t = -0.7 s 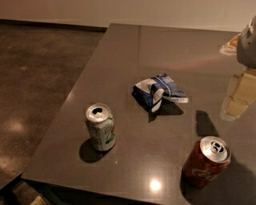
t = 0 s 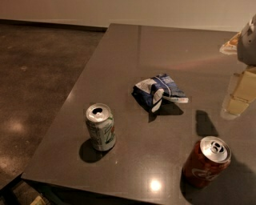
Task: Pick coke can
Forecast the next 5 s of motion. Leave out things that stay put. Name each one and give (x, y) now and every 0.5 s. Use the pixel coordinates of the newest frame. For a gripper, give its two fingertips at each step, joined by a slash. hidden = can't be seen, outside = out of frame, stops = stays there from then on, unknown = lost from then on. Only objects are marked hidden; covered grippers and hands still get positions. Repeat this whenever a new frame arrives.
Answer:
red coke can: (206, 162) (206, 162) (206, 162) (206, 162) (206, 162) (206, 162) (206, 162) (207, 164) (209, 158) (213, 143) (222, 123)
robot gripper: (221, 50)/(227, 117) (231, 54)/(245, 120) (238, 66)/(253, 137) (240, 82)/(254, 161) (227, 99)/(251, 187) (211, 112)/(240, 203) (198, 120)/(222, 203) (190, 132)/(203, 193) (192, 133)/(199, 172) (196, 120)/(202, 155) (204, 99)/(211, 133)

